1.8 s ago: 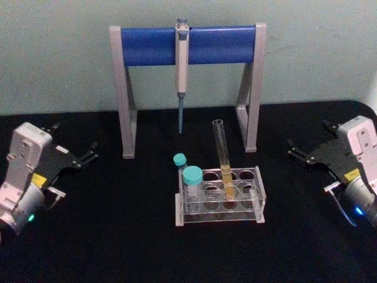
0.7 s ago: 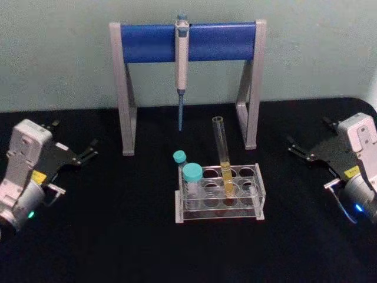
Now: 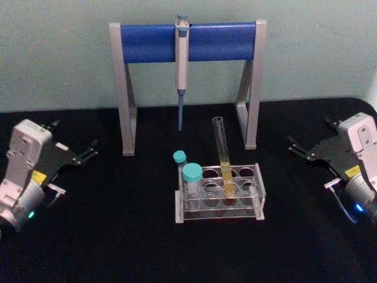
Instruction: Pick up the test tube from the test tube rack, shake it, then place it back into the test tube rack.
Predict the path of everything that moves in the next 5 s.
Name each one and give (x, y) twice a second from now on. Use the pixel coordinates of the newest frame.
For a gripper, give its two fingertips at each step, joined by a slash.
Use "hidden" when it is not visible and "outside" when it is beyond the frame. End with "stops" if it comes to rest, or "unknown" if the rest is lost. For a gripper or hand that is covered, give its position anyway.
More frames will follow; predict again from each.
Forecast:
glass test tube with yellow liquid: (224, 160) (224, 160) (224, 160) (224, 160) (224, 160) (224, 160) (224, 160) (224, 160) (224, 158) (225, 153) (227, 148)
robot's right gripper: (294, 143)/(327, 124) (288, 132)/(322, 114) (256, 138)/(285, 116) (228, 149)/(253, 126) (212, 155)/(237, 132) (210, 153)/(235, 131) (210, 152)/(235, 130) (210, 151)/(234, 130) (215, 146)/(229, 134) (220, 143)/(226, 138) (220, 143)/(226, 138)

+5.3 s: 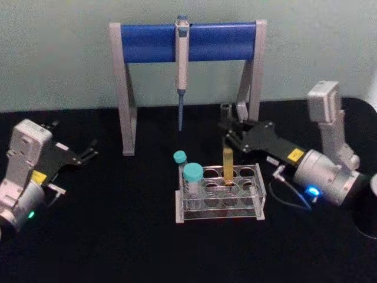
glass test tube with yellow liquid: (227, 144) (234, 128) (240, 111) (241, 111) (254, 129) (269, 108) (249, 105) (257, 119) (261, 112) (240, 105) (241, 124)
robot's right gripper: (223, 131)/(229, 126) (239, 95)/(246, 90) (242, 93)/(249, 88) (236, 95)/(242, 89) (254, 119)/(259, 112) (265, 88)/(272, 82) (247, 81)/(253, 76) (256, 113)/(260, 107) (260, 101)/(266, 94) (238, 86)/(245, 81) (229, 110)/(233, 104)

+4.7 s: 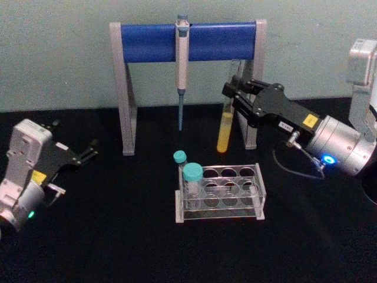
glass test tube with yellow liquid: (229, 106) (249, 135) (249, 125) (244, 104) (231, 123) (254, 125) (247, 123) (245, 121) (243, 120) (238, 128) (234, 135)
robot's right gripper: (228, 91)/(234, 86) (241, 125)/(244, 118) (262, 113)/(268, 106) (241, 91)/(247, 86) (229, 106)/(233, 100) (253, 108)/(258, 102) (246, 107)/(251, 101) (243, 108)/(248, 101) (241, 107)/(247, 100) (234, 116)/(239, 110) (229, 124)/(234, 118)

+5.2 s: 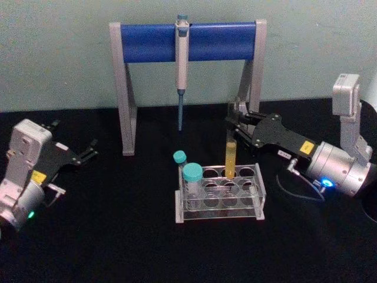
glass test tube with yellow liquid: (232, 138) (229, 144) (227, 153) (227, 157) (227, 160) (227, 162) (227, 162) (226, 161) (224, 160) stops
robot's right gripper: (229, 125)/(234, 119) (226, 132)/(231, 126) (223, 140)/(228, 134) (222, 144)/(227, 138) (222, 146)/(226, 140) (221, 148)/(226, 142) (221, 148)/(226, 142) (222, 148)/(226, 142) (221, 148)/(226, 141) (216, 153)/(230, 135) (213, 157)/(233, 132)

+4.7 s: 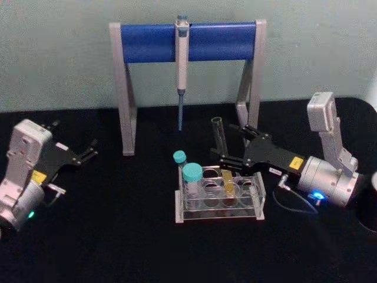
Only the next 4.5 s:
robot's right gripper: (214, 156)/(232, 133) (213, 157)/(233, 132) (219, 142)/(241, 117) (258, 102)/(292, 86) (266, 144)/(299, 131) (269, 148)/(301, 136) stops

